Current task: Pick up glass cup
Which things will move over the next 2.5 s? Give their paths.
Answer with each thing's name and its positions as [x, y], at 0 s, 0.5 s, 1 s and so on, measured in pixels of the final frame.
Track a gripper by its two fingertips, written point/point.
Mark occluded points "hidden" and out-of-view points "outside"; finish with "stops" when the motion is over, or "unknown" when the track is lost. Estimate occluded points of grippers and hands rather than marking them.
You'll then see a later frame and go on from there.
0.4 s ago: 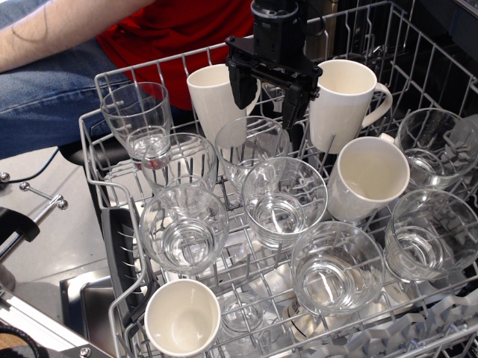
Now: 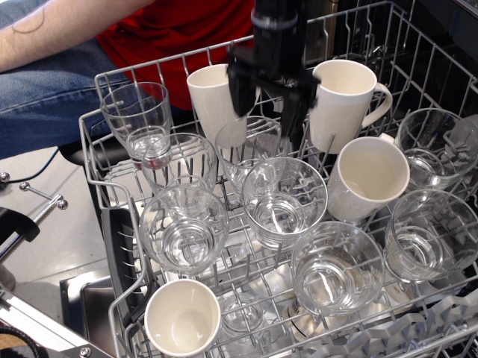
clear glass cup: [284, 202] [284, 202] [284, 202] [287, 200] [292, 195] [313, 163]
black robot gripper: [241, 116]/[286, 136] [239, 172]/[282, 191] [244, 182]/[280, 198] [249, 187]/[268, 196] [246, 188]/[258, 192] [266, 145]/[279, 147]

